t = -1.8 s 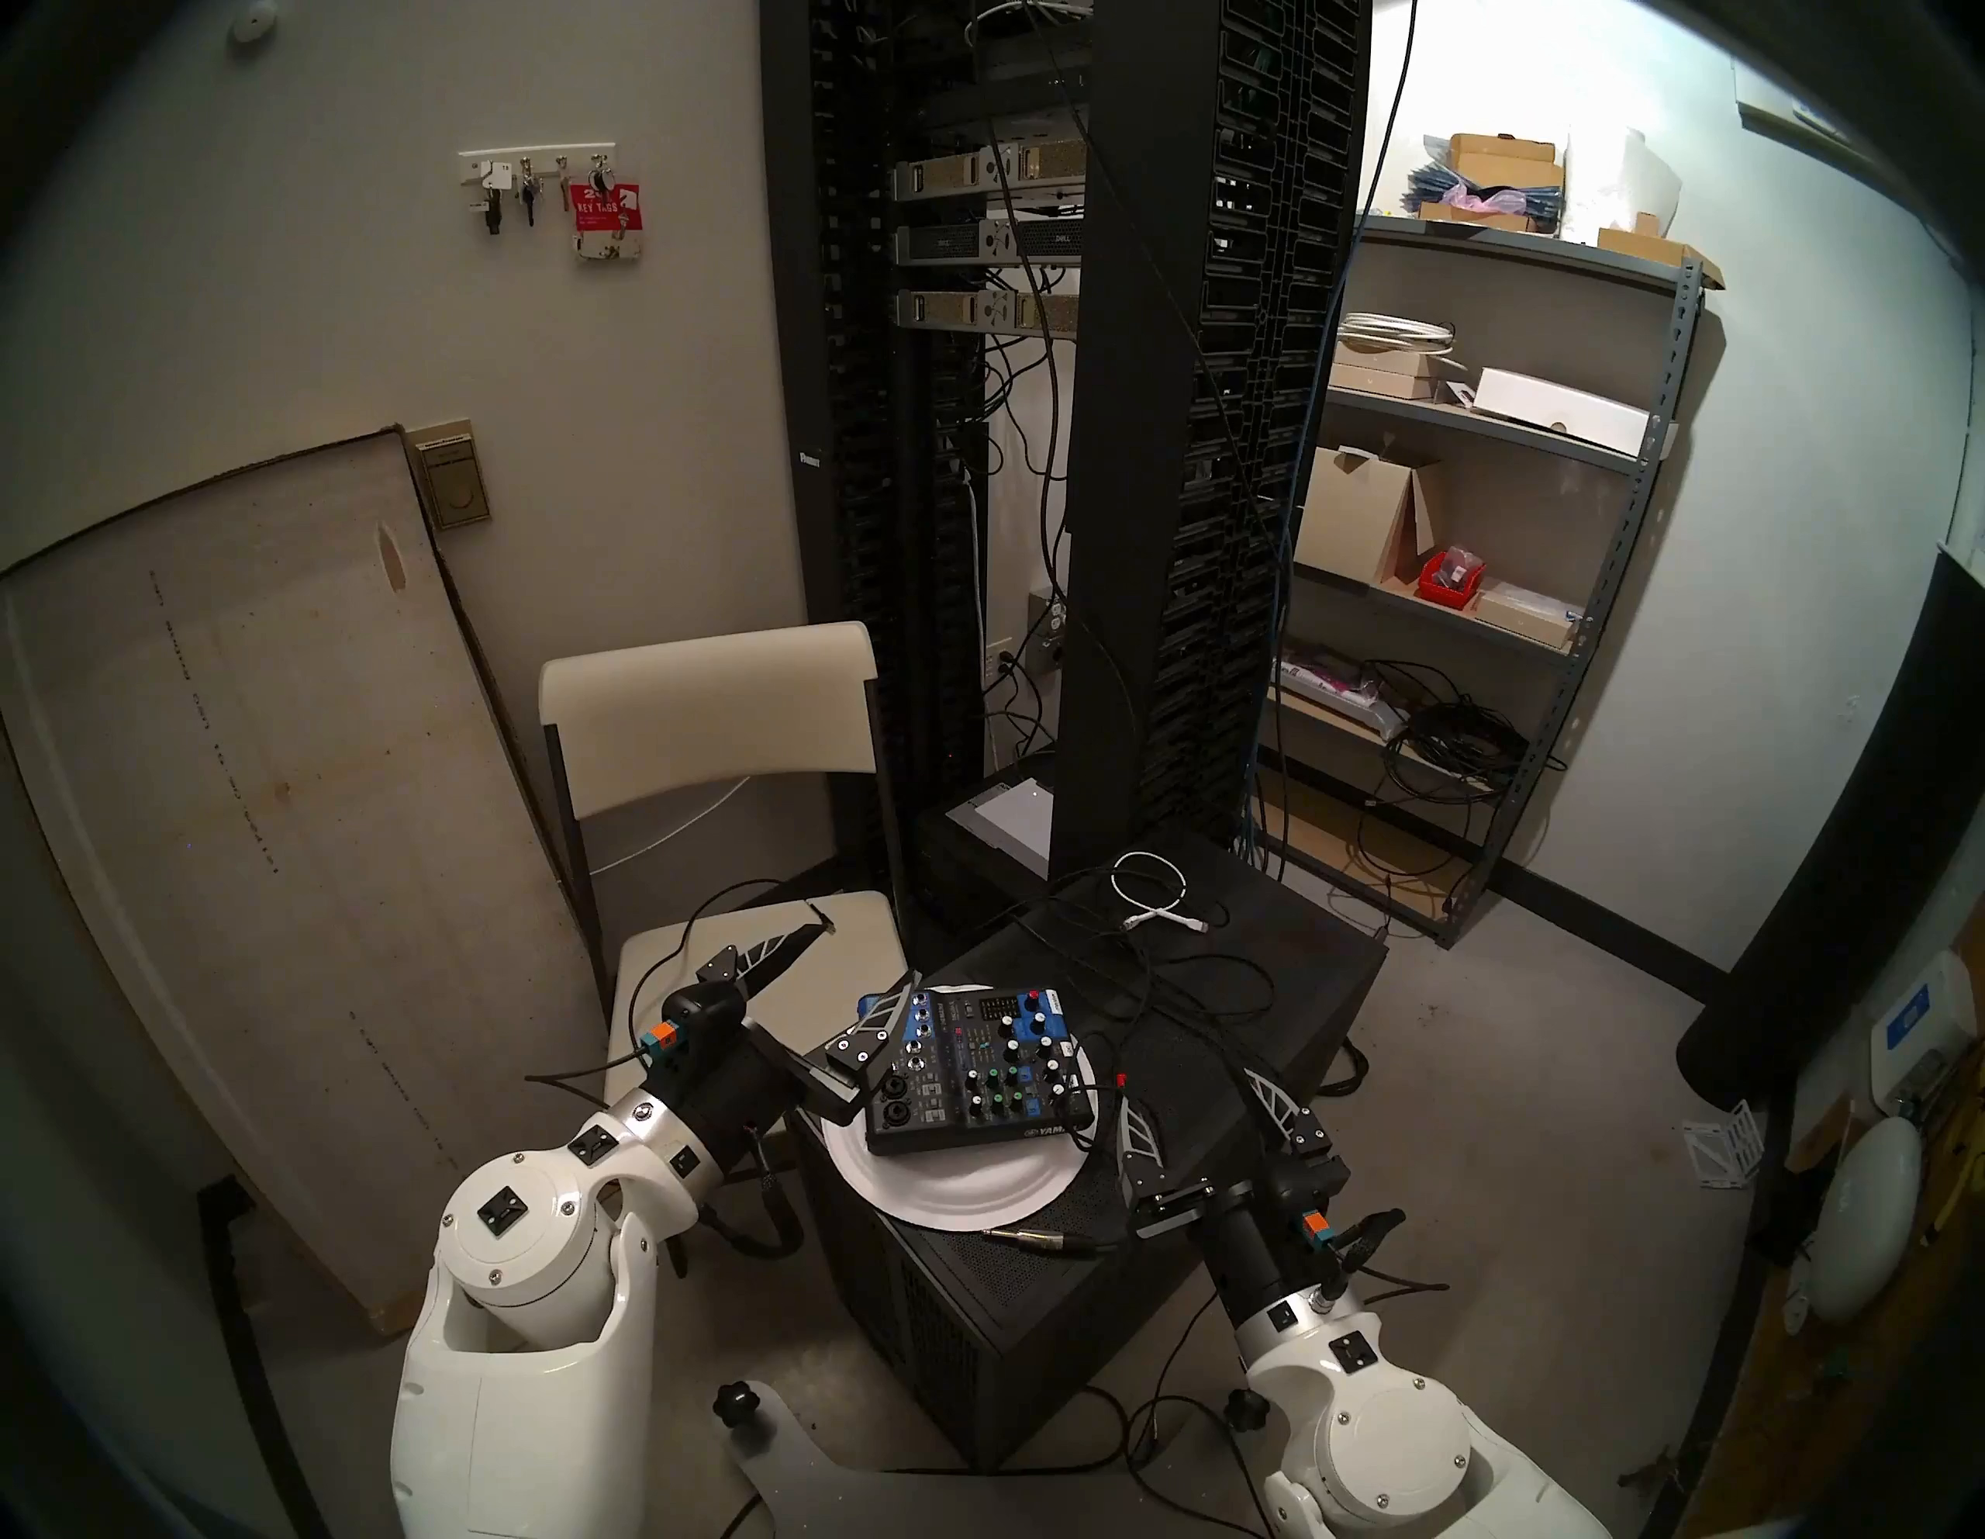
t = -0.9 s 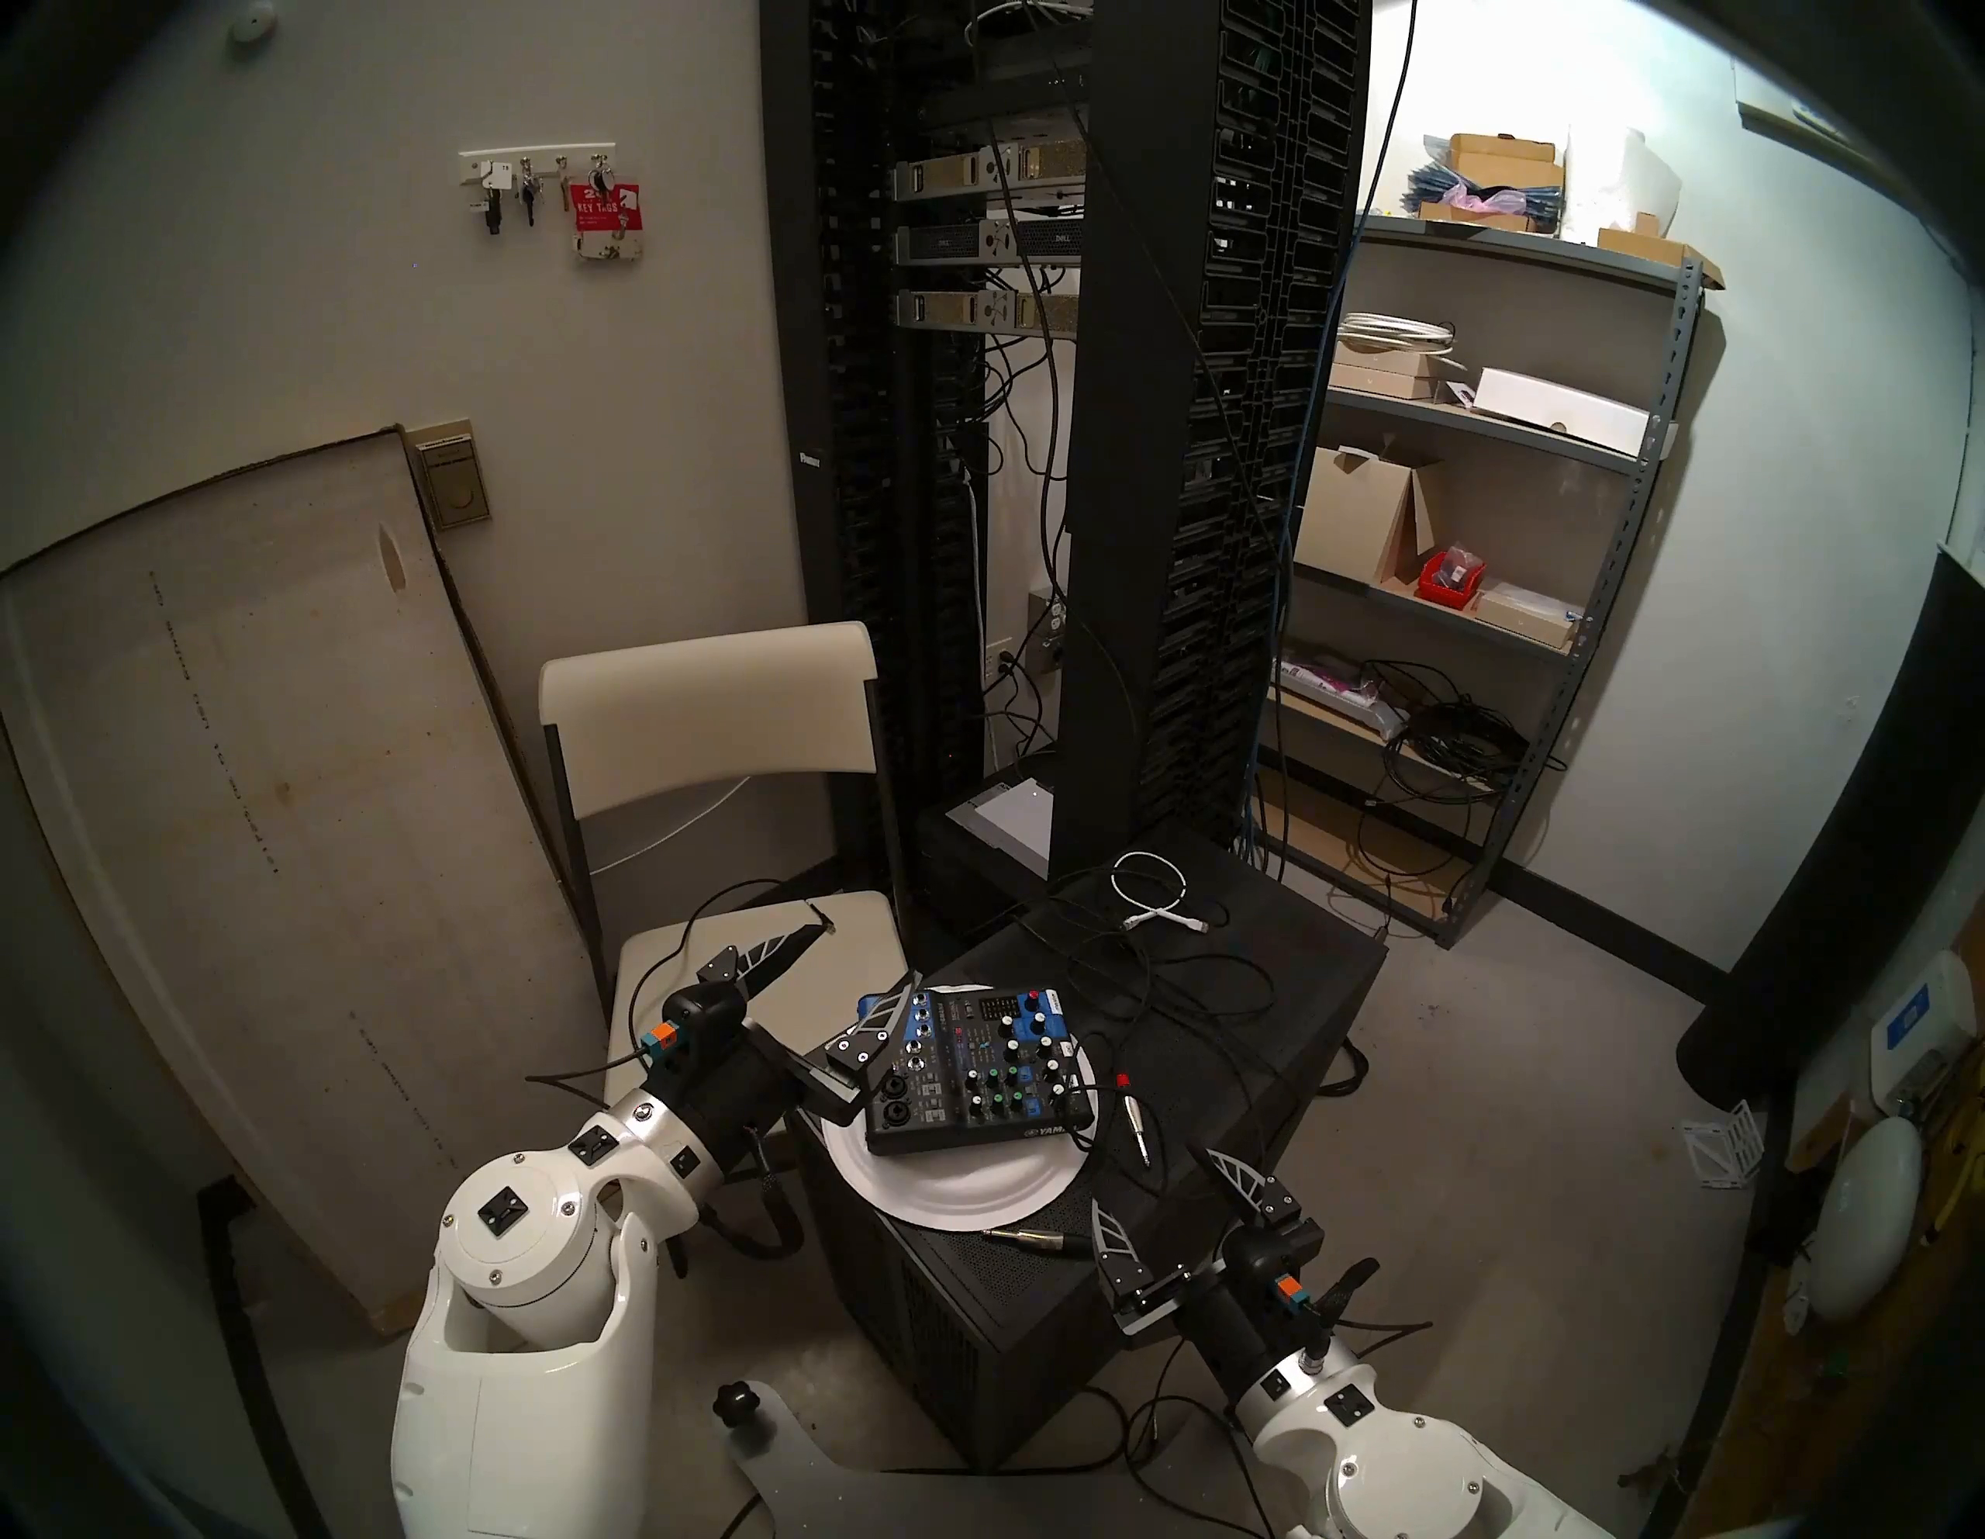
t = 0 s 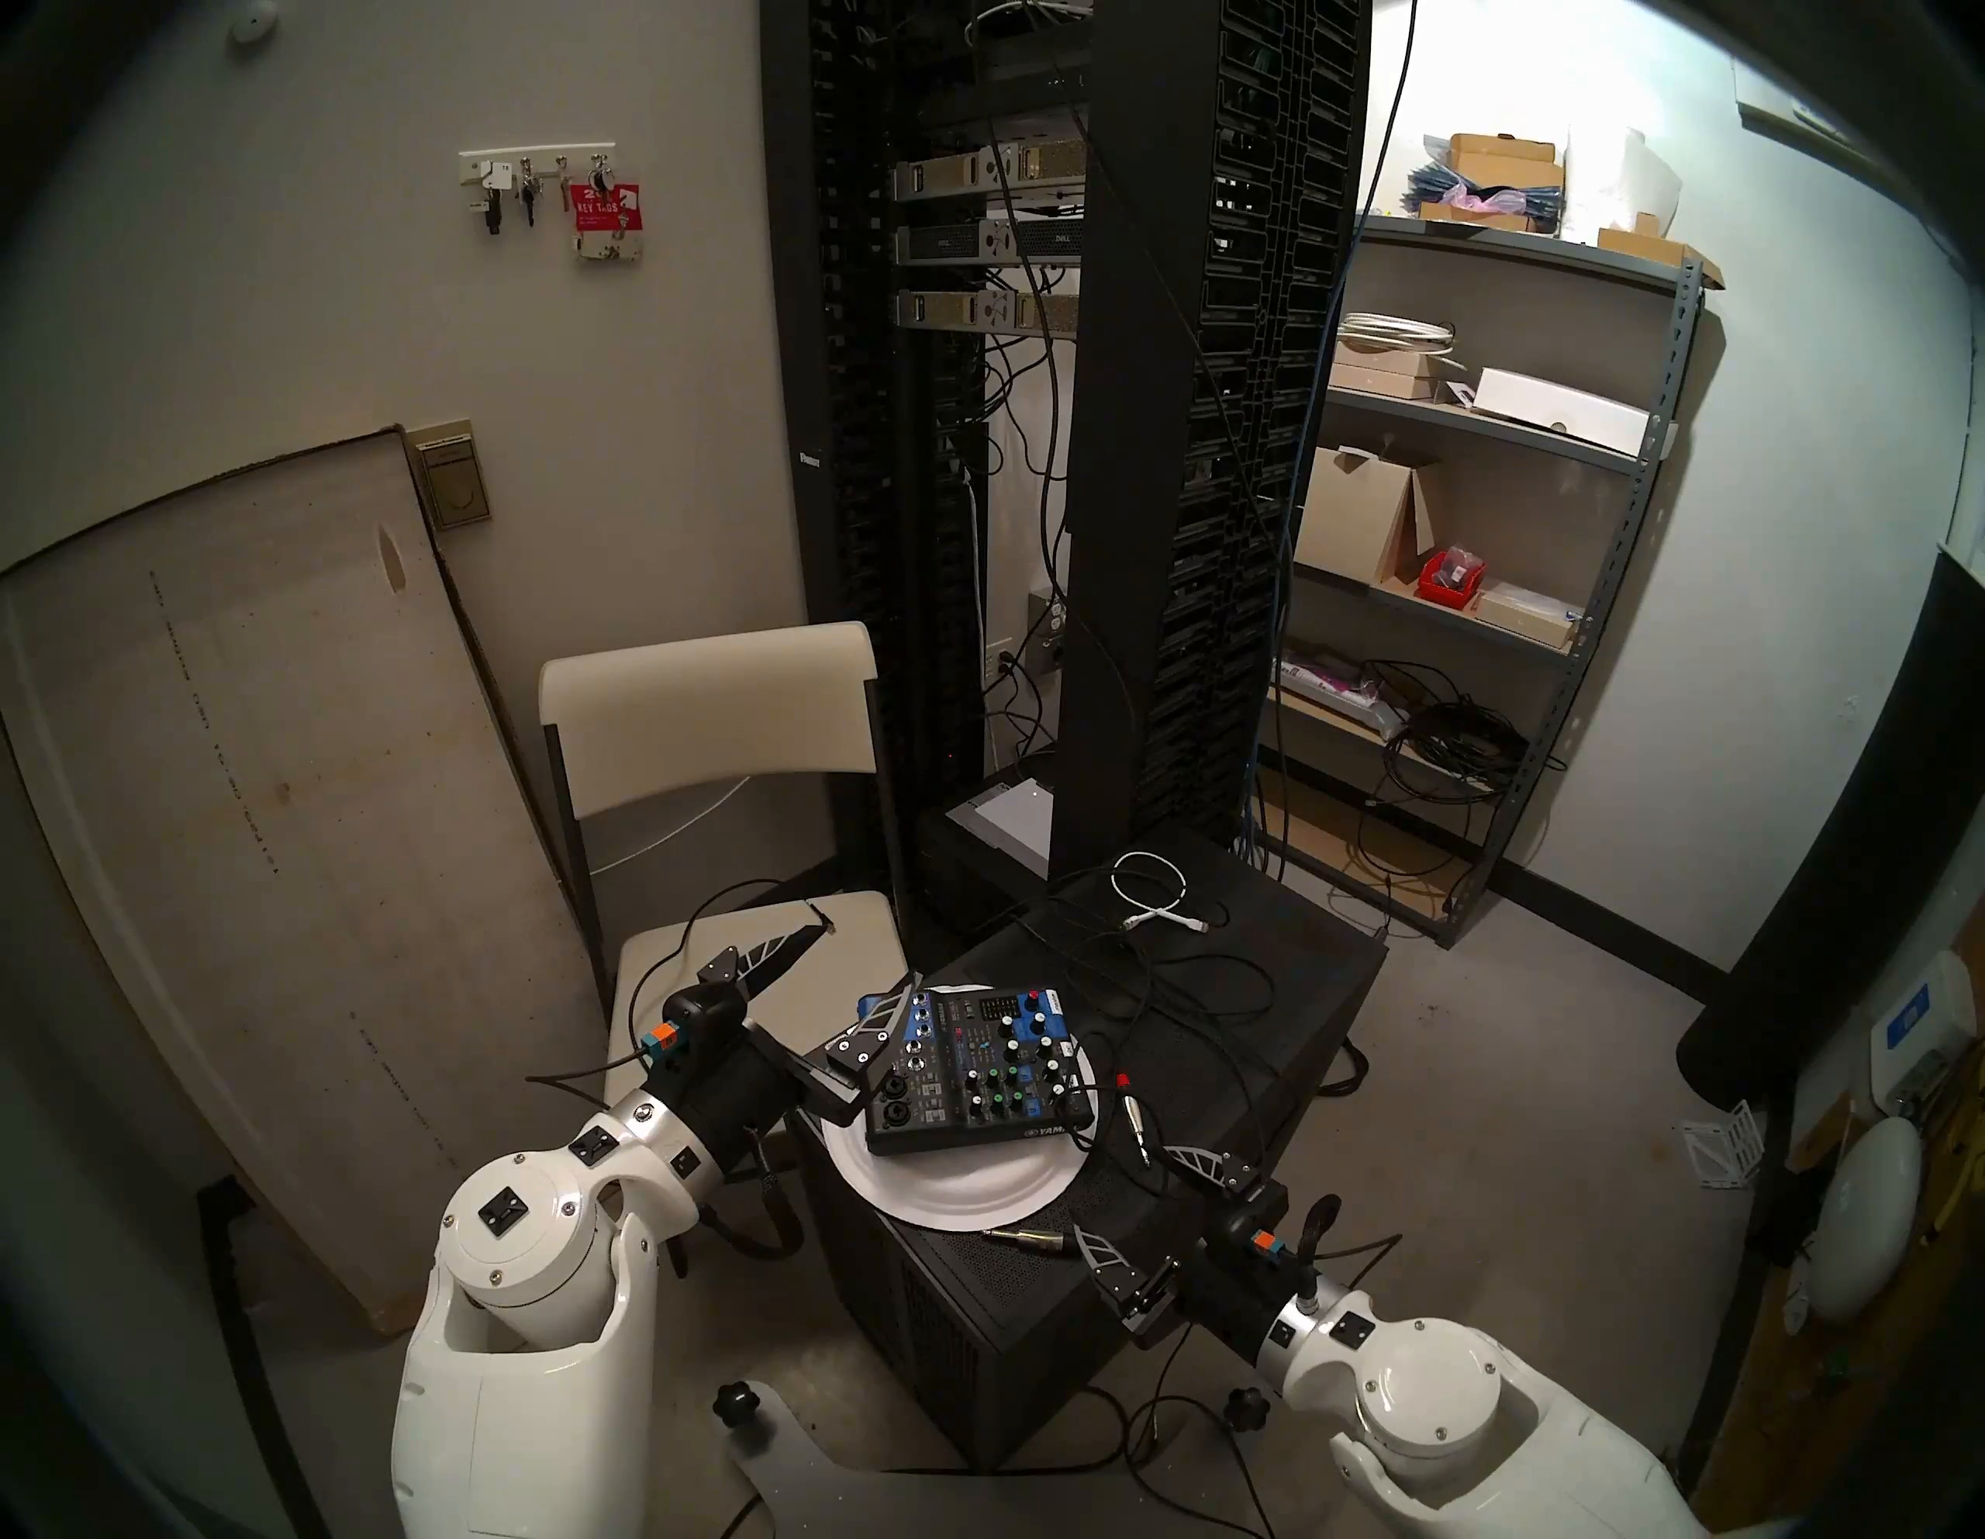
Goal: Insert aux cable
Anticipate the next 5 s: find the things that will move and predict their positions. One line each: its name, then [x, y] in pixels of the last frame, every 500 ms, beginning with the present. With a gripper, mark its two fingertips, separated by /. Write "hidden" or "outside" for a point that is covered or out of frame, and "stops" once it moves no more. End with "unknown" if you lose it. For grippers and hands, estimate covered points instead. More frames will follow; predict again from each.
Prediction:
black aux cable with metal jack plug: [1042, 1241] [1042, 1241] [1042, 1241] [1042, 1241] [1042, 1241] [1042, 1241] [1041, 1229] [1039, 1213] [1037, 1191] [1035, 1169] [1030, 1148]
robot's left gripper: [826, 933]/[911, 978] [826, 933]/[911, 978] [826, 934]/[911, 978] [826, 934]/[911, 978] [826, 934]/[911, 978] [826, 934]/[911, 978] [826, 934]/[911, 978] [826, 934]/[911, 978] [826, 934]/[911, 978] [827, 934]/[911, 978] [864, 961]/[935, 1037]
robot's right gripper: [1141, 1153]/[1071, 1216] [1137, 1158]/[1082, 1233] [1099, 1191]/[1050, 1269] [1085, 1187]/[1041, 1267] [1088, 1196]/[1062, 1250] [1106, 1199]/[1075, 1267] [1097, 1213]/[1075, 1263] [1082, 1227]/[1070, 1255] [1074, 1241]/[1073, 1244] [1073, 1202]/[1071, 1205] [1065, 1179]/[1063, 1182]

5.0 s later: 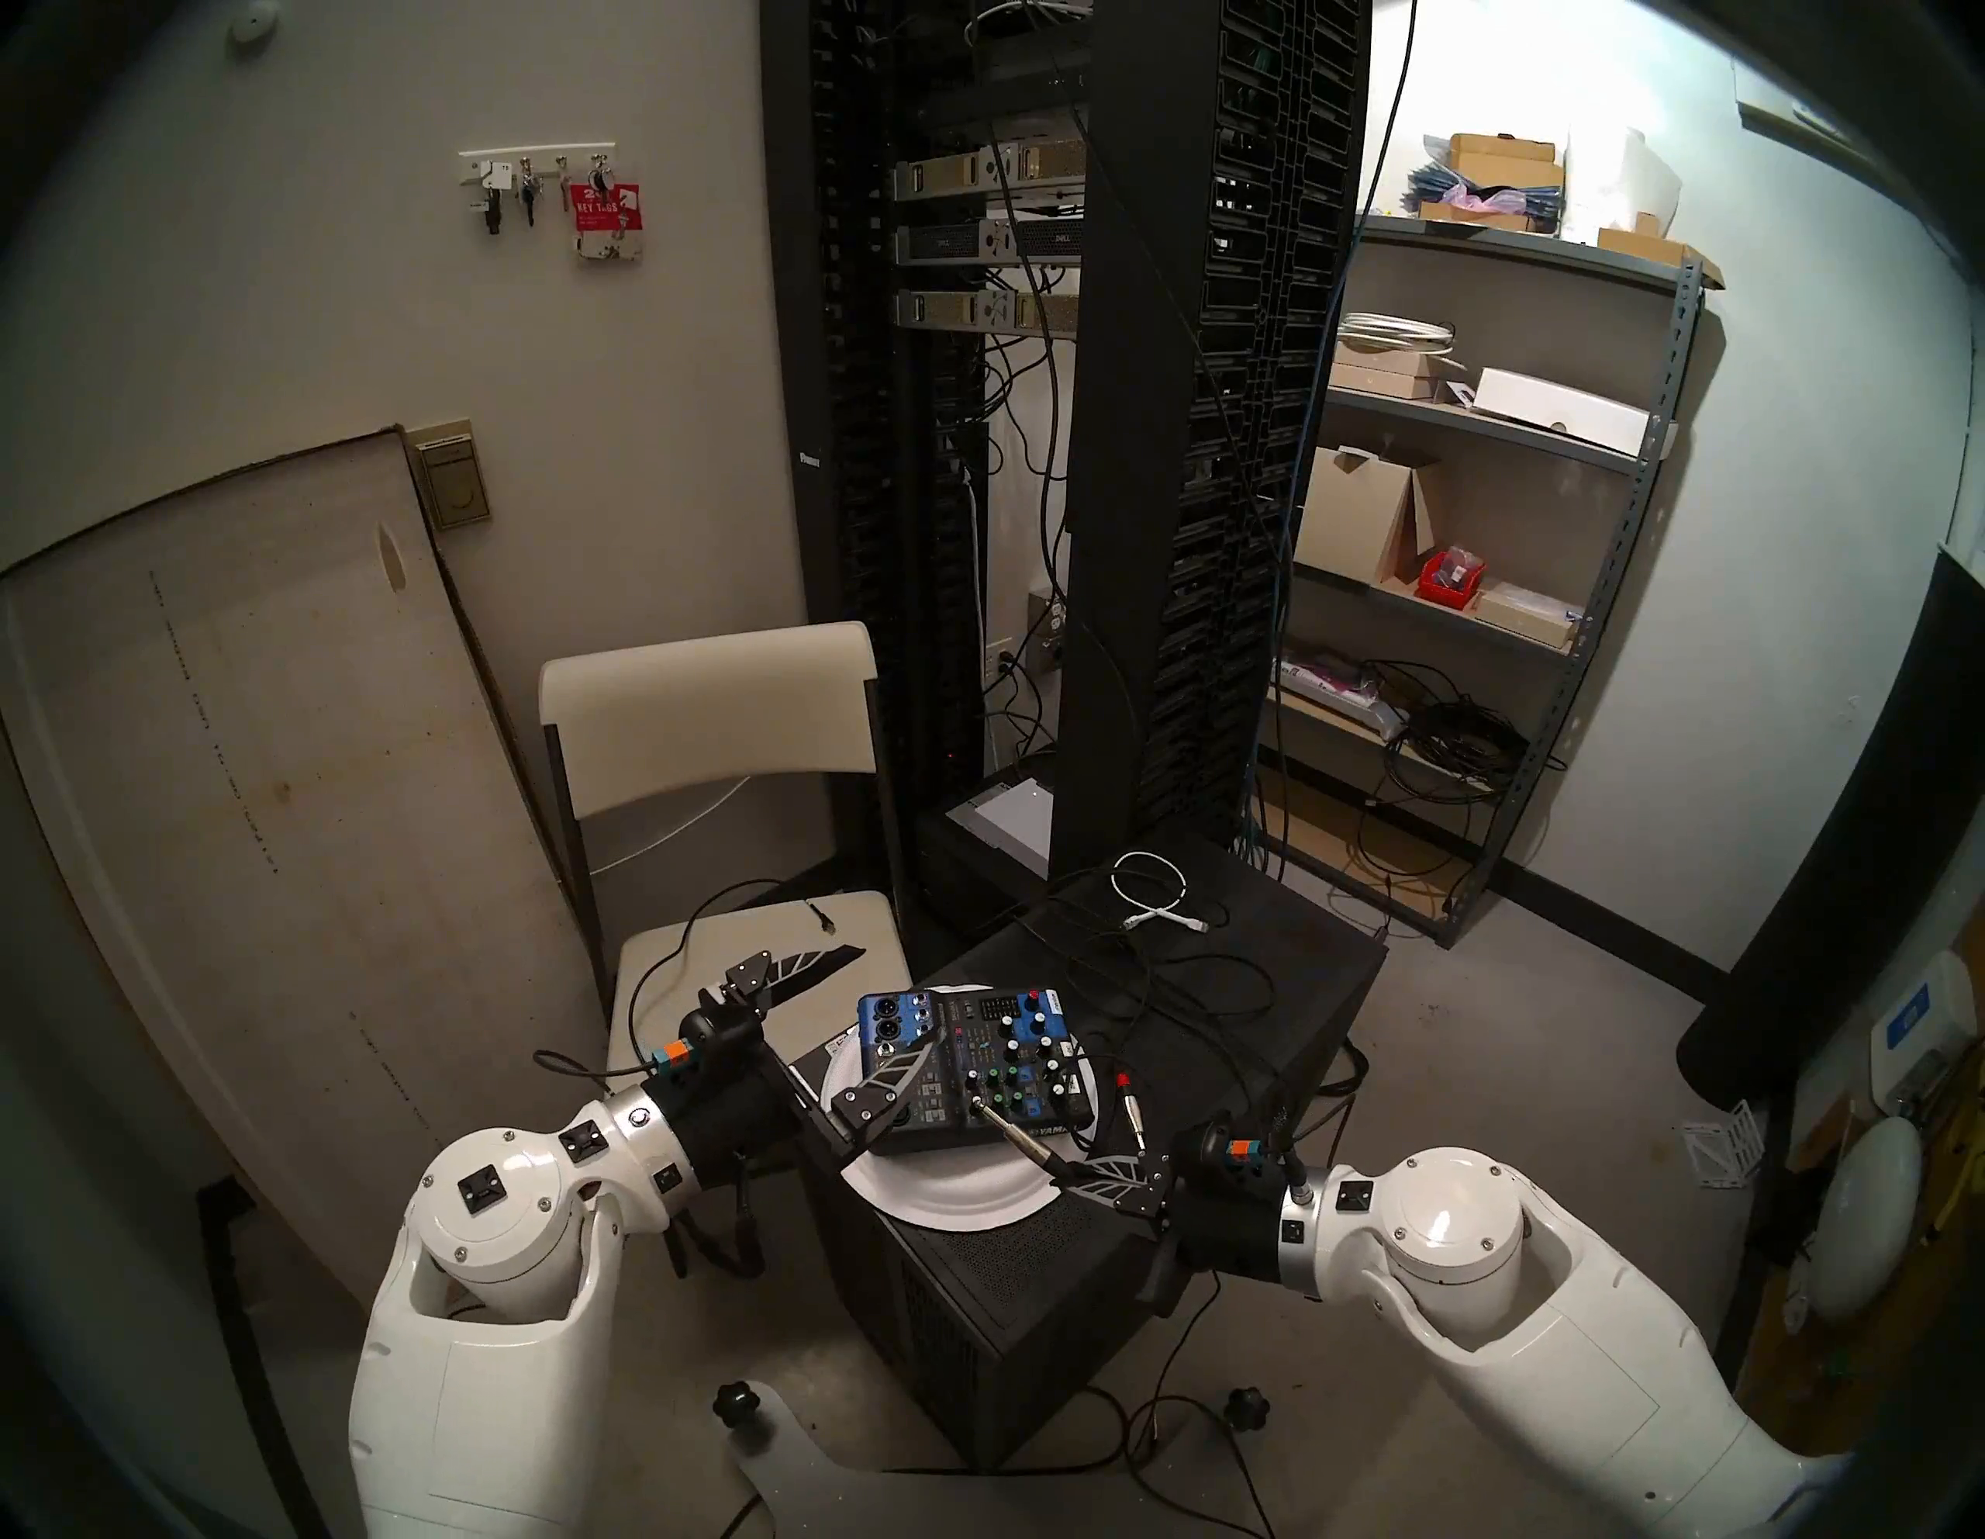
black aux cable with metal jack plug: [1030, 1148] [1010, 1126] [987, 1104] [971, 1103] [964, 1115] [957, 1127] [953, 1131] [952, 1129] [951, 1108] [948, 1077] [944, 1057]
robot's left gripper: [864, 961]/[935, 1037] [889, 992]/[940, 1089] [905, 1024]/[943, 1127] [921, 1038]/[942, 1143] [939, 1060]/[947, 1144] [948, 1090]/[949, 1138] [937, 1100]/[936, 1135] [937, 1102]/[937, 1117] [936, 1110]/[937, 1123] [932, 1080]/[936, 1092] [934, 1043]/[941, 1055]
robot's right gripper: [1065, 1179]/[1063, 1182] [1039, 1163]/[1038, 1166] [1020, 1128]/[1018, 1131] [998, 1133]/[996, 1137] [978, 1137]/[976, 1140] [966, 1135]/[964, 1138] [957, 1139]/[956, 1142] [956, 1126]/[953, 1133] [969, 1054]/[917, 1148] [969, 1050]/[908, 1145] [972, 1108]/[907, 1199]

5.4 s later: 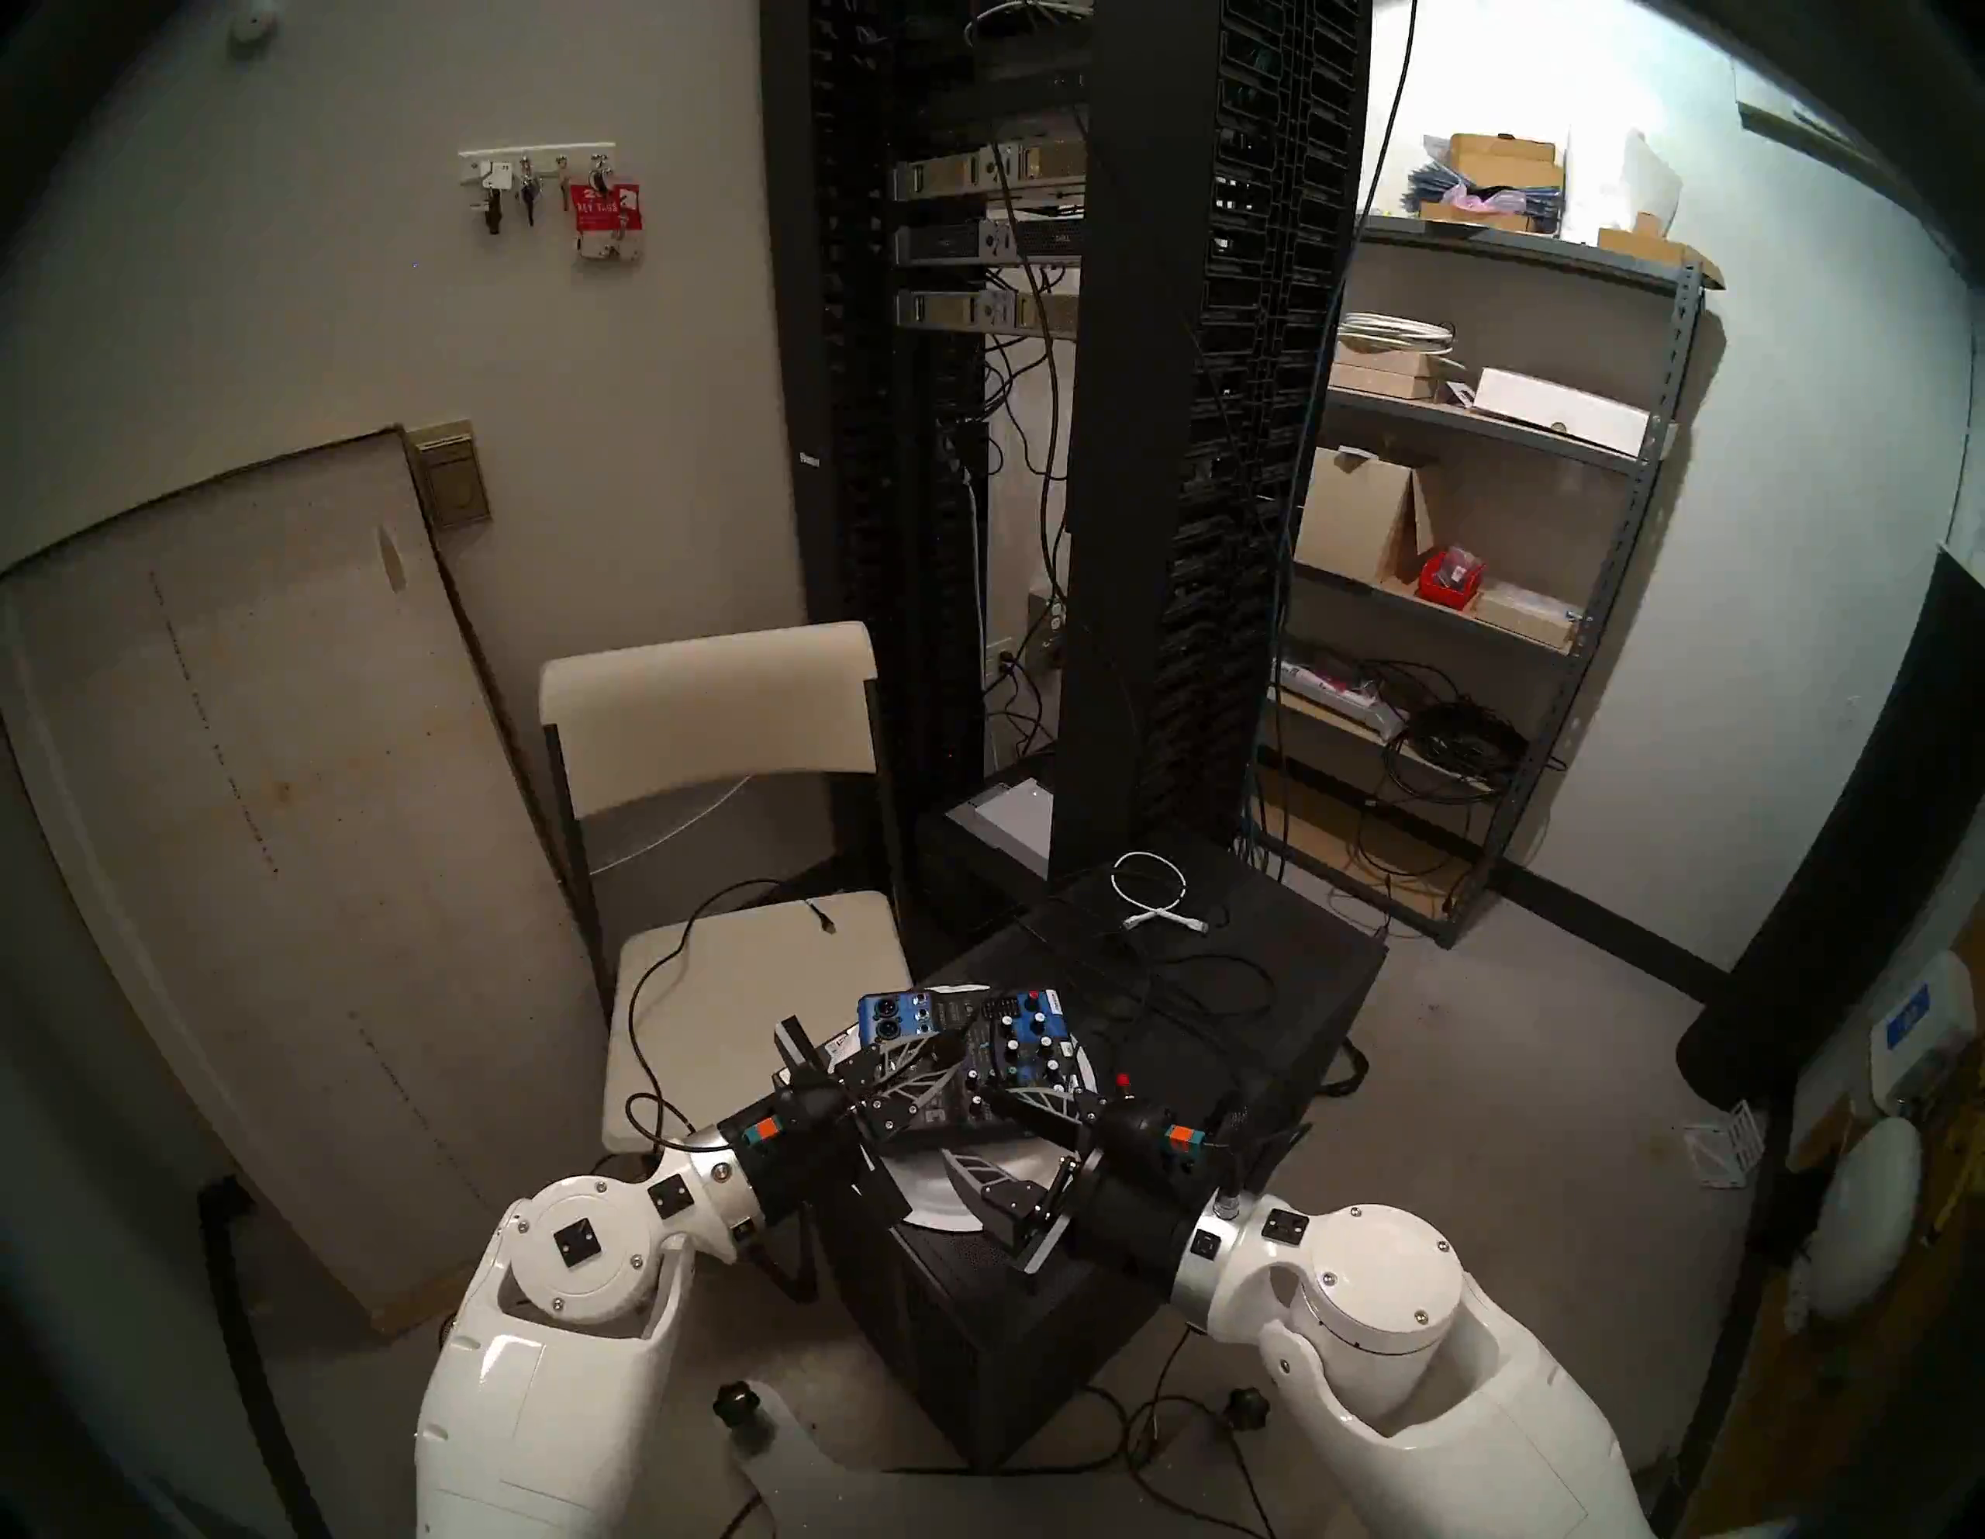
black aux cable with metal jack plug: [940, 1055] [935, 1069] [930, 1074] [927, 1073] [924, 1071] [924, 1067] [921, 1064] [908, 1059] [895, 1054] stops
robot's left gripper: [956, 1044]/[964, 1055] [957, 1061]/[964, 1072] [958, 1060]/[966, 1071] [961, 1056]/[969, 1066] [962, 1053]/[970, 1063] [955, 1055]/[972, 1076] [875, 1053]/[933, 1127] [797, 1036]/[863, 1104] [784, 1016]/[854, 1078] stops
robot's right gripper: [987, 1094]/[927, 1155] [993, 1044]/[942, 1082] [959, 1041]/[910, 1076] [945, 1042]/[913, 1063] [939, 1035]/[914, 1051] [921, 1044]/[914, 1049] [918, 1044]/[912, 1049] [903, 1043]/[895, 1048] [888, 1054]/[881, 1058] stops

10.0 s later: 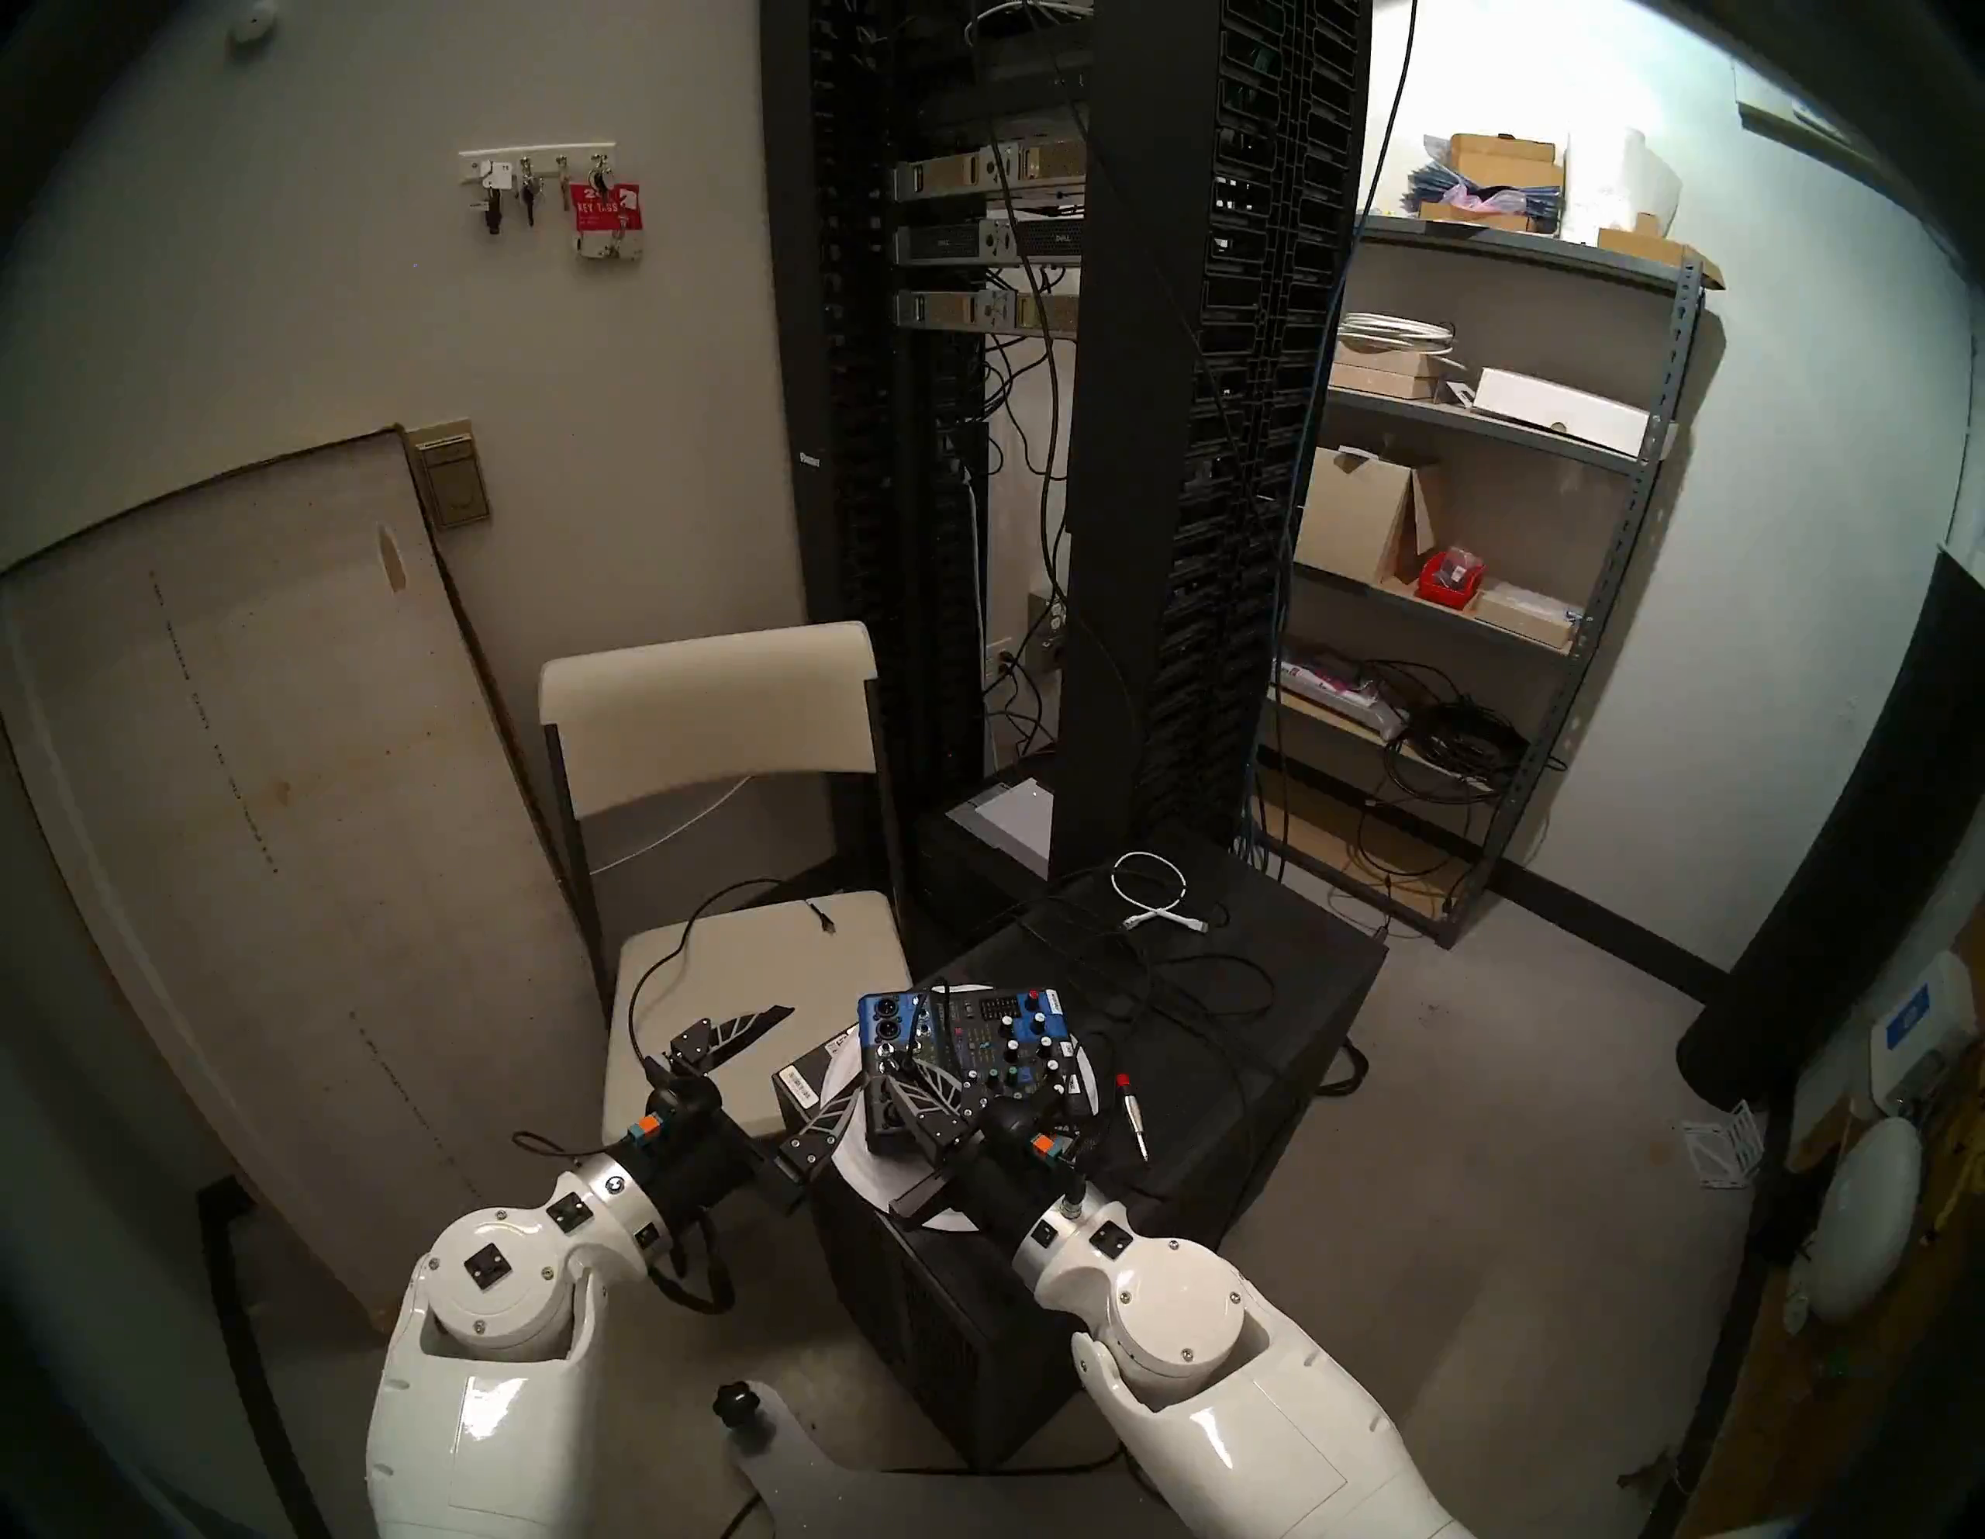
robot's left gripper: [790, 1014]/[860, 1076] [812, 997]/[881, 1059] [860, 1038]/[921, 1096] [883, 1055]/[908, 1079] [897, 1051]/[931, 1084] [912, 1064]/[915, 1067] [902, 1067]/[905, 1070] [900, 1074]/[903, 1077] [900, 1086]/[903, 1089] stops

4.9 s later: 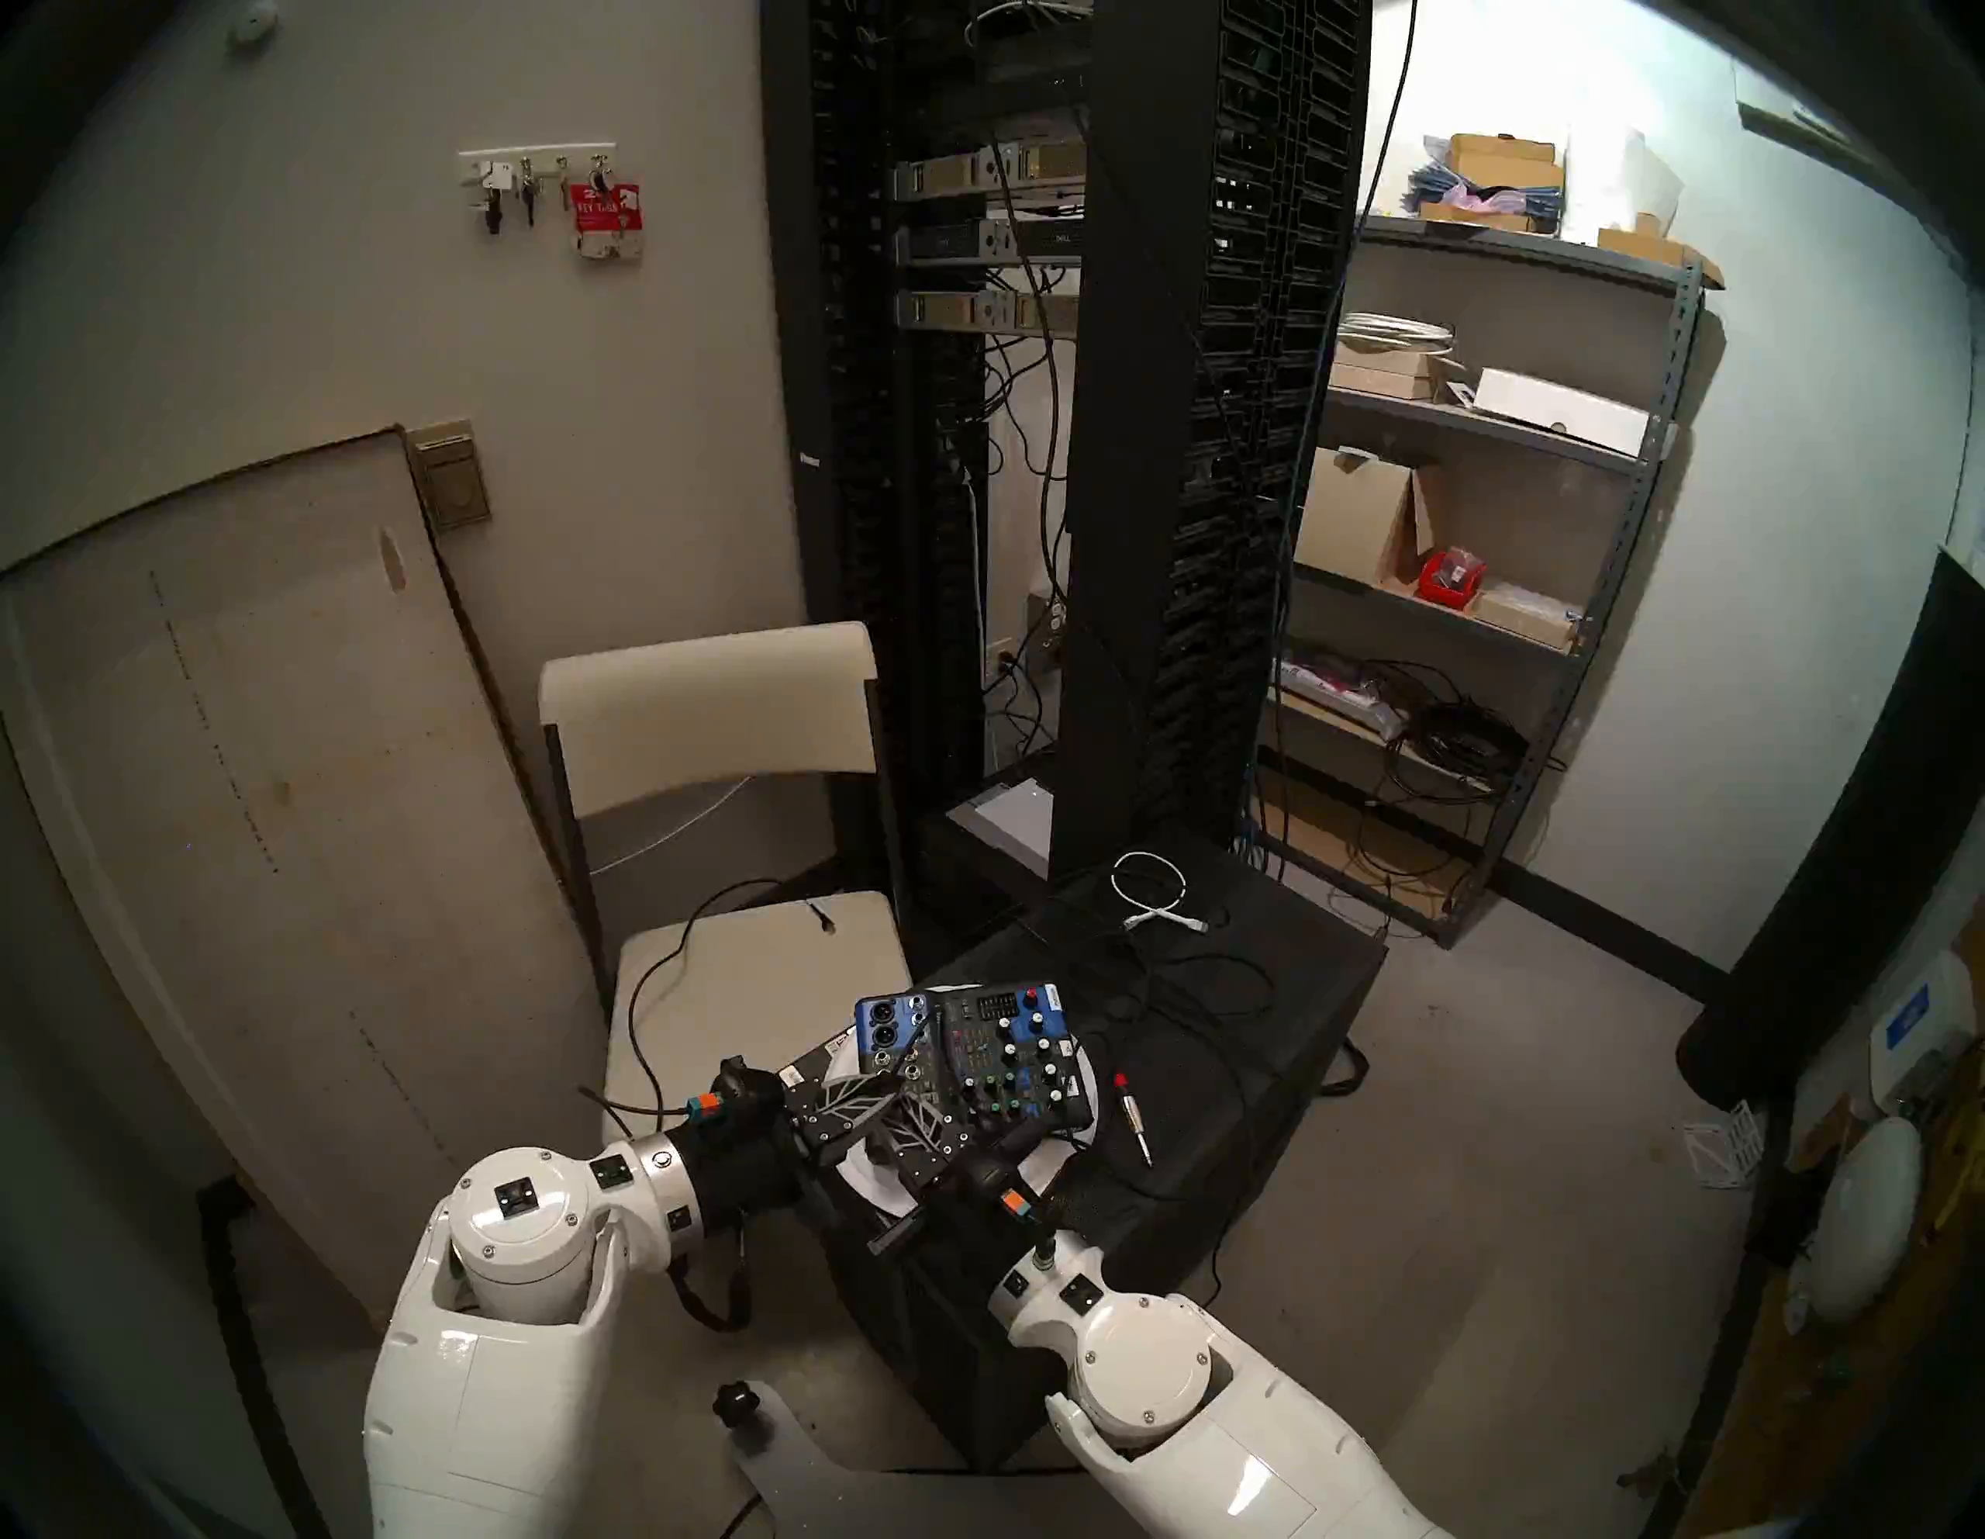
robot's left gripper: [894, 1090]/[896, 1093] [900, 1090]/[902, 1093] [896, 1092]/[898, 1095] [891, 1111]/[894, 1114] [891, 1111]/[893, 1114] [891, 1102]/[894, 1106] [875, 1079]/[894, 1098] [828, 1019]/[888, 1073] [769, 986]/[836, 1032] stops

